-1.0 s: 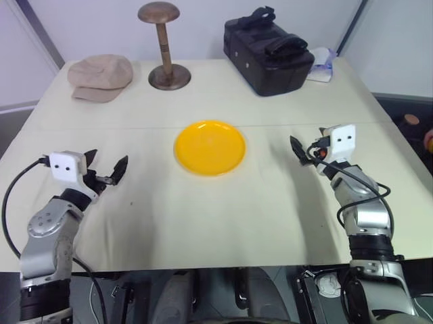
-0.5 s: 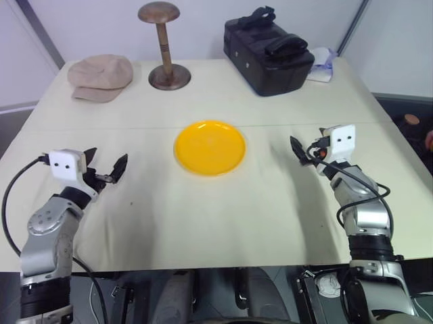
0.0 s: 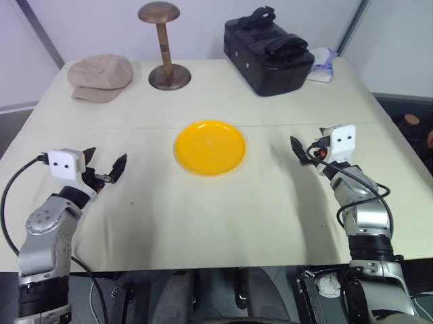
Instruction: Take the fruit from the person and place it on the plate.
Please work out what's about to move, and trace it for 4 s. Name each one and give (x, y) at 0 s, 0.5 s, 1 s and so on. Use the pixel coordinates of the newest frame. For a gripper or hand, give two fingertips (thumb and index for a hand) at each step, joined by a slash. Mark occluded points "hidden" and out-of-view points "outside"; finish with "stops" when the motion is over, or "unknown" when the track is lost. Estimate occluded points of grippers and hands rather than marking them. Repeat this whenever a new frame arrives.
yellow-red peach: hidden hidden (359, 74) (271, 58) (268, 65) (270, 73) (279, 77) (272, 85) (224, 120)
left gripper: (96, 147)/(127, 153) (96, 147)/(127, 153) (96, 147)/(127, 153) (102, 144)/(131, 153) (127, 130)/(152, 146) (145, 123)/(168, 144) (146, 126)/(169, 146) (142, 129)/(166, 148) (138, 144)/(161, 162)
right gripper: (290, 136)/(319, 128) (290, 136)/(319, 128) (290, 136)/(319, 128) (290, 133)/(318, 125) (288, 116)/(317, 107) (280, 87)/(312, 76) (264, 72)/(295, 66) (248, 85)/(278, 76) (203, 123)/(230, 111)
human hand on the right: outside outside (362, 58)/(335, 73) (274, 39)/(247, 59) (271, 48)/(245, 67) (274, 56)/(247, 73) (283, 61)/(252, 76) (298, 68)/(269, 82) (354, 91)/(344, 99)

